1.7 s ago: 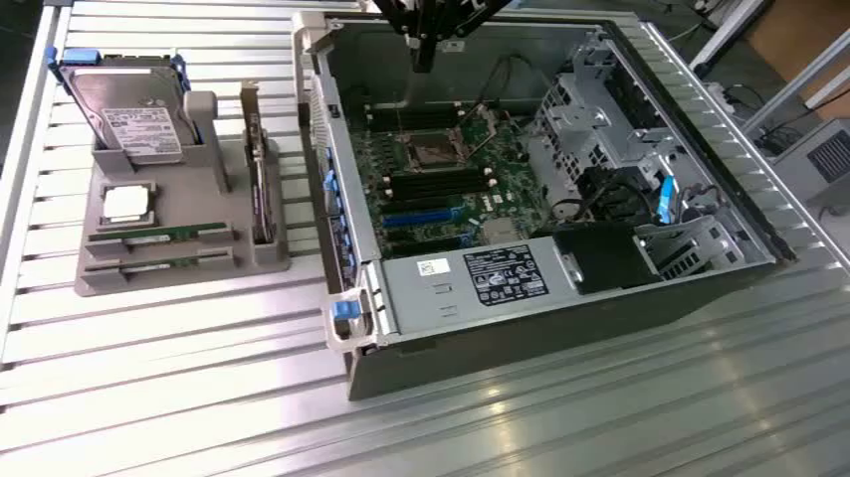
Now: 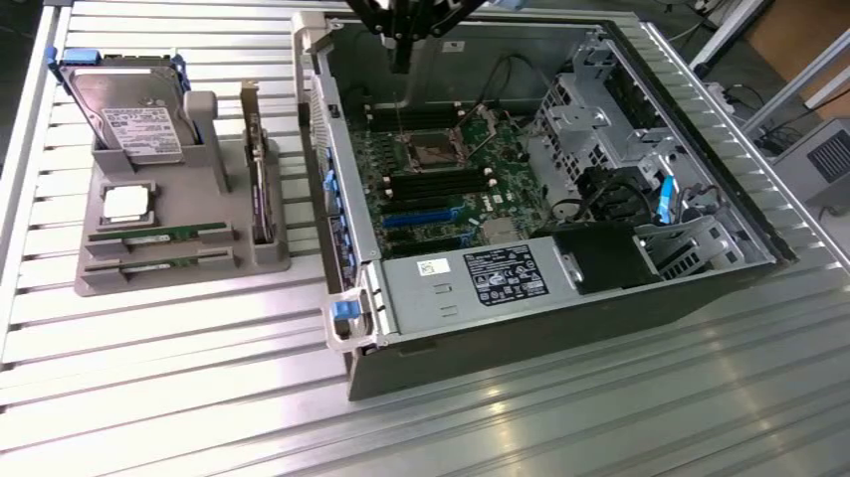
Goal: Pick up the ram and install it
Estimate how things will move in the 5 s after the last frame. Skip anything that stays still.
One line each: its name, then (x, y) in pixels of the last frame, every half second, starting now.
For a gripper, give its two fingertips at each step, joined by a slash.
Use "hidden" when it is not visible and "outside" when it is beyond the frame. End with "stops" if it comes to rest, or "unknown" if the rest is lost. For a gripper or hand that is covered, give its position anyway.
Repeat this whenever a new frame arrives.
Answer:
gripper: (342, 186)/(342, 185) (337, 185)/(337, 185) (332, 185)/(332, 185) (325, 185)/(324, 185) (316, 184)/(315, 184) (307, 184)/(306, 184) (301, 184)/(300, 184) (292, 183)/(291, 183) (281, 183)/(280, 183) (274, 182)/(273, 182) (269, 182)/(268, 182)

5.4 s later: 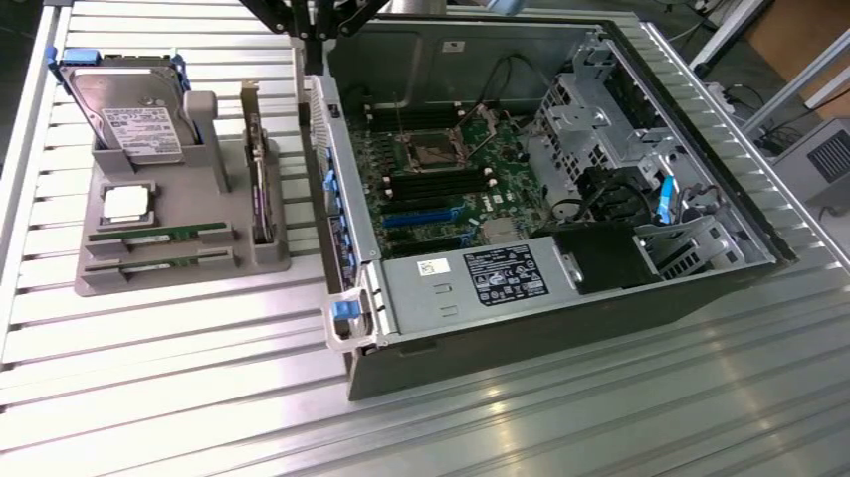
gripper: (263, 182)/(262, 182) (255, 181)/(254, 181) (247, 181)/(247, 181) (237, 181)/(236, 180) (230, 180)/(229, 180) (220, 180)/(219, 180) (211, 179)/(210, 179) (202, 179)/(201, 179) (196, 179)/(195, 179) (188, 178)/(188, 178) (181, 178)/(180, 178)

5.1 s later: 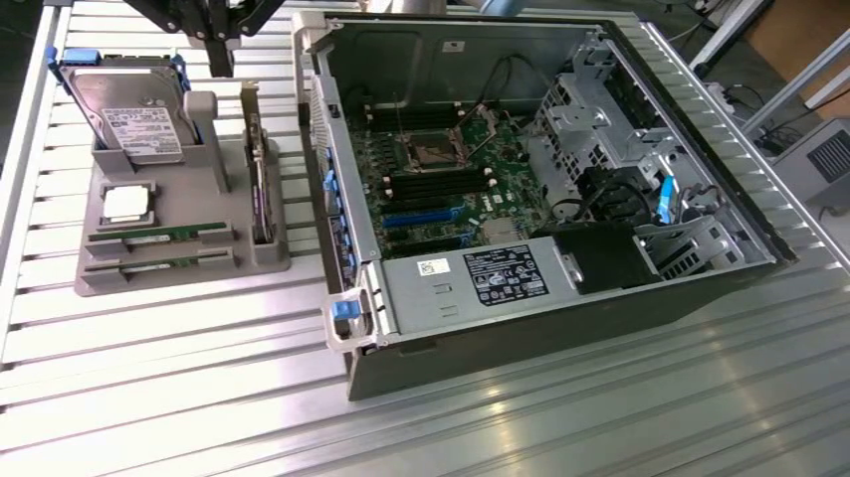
gripper: (178, 178)/(178, 178) (166, 177)/(166, 177) (158, 177)/(157, 177) (143, 176)/(142, 176) (134, 176)/(134, 176) (123, 175)/(122, 175) (110, 175)/(109, 175) (98, 174)/(98, 174) (80, 173)/(79, 173) (61, 172)/(60, 172) (48, 172)/(47, 172)

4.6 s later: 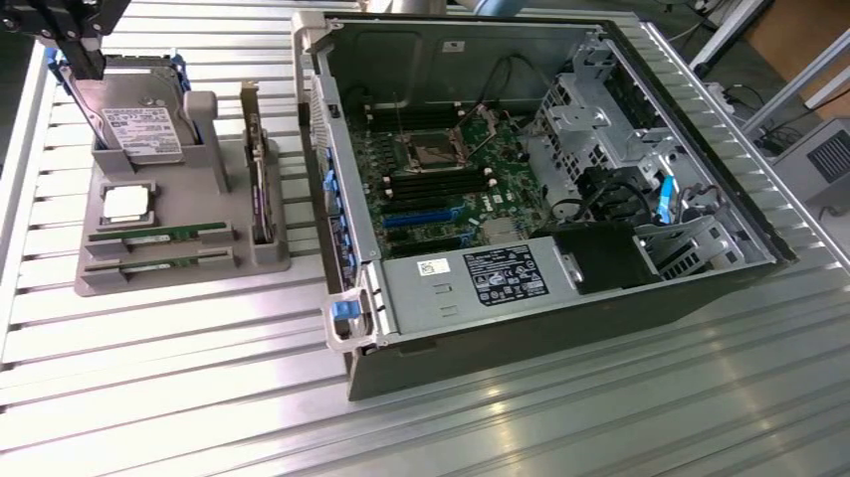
gripper: (58, 172)/(57, 172) (47, 172)/(46, 172) (32, 171)/(31, 171) (15, 170)/(15, 170) (6, 170)/(5, 169) outside outside outside outside outside outside

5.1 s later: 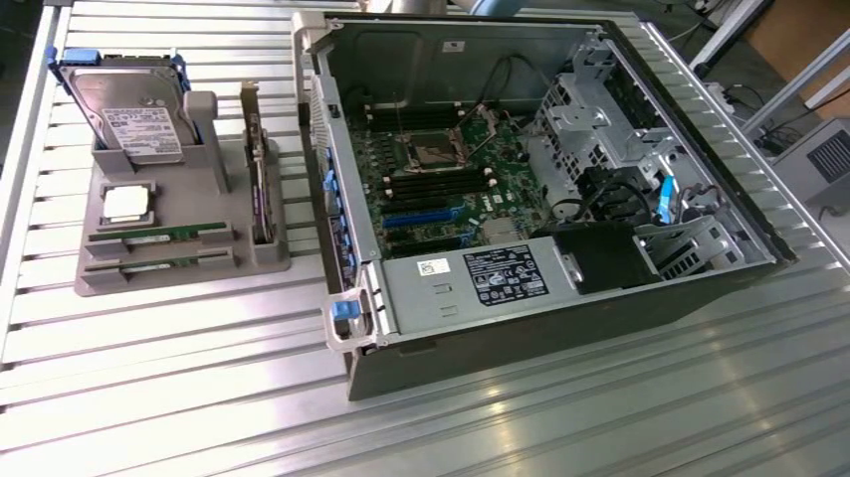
gripper: outside outside outside (13, 190)/(12, 190) (33, 201)/(32, 201) (60, 205)/(59, 205) (95, 209)/(94, 209) (109, 214)/(109, 214) (118, 220)/(118, 220) stops

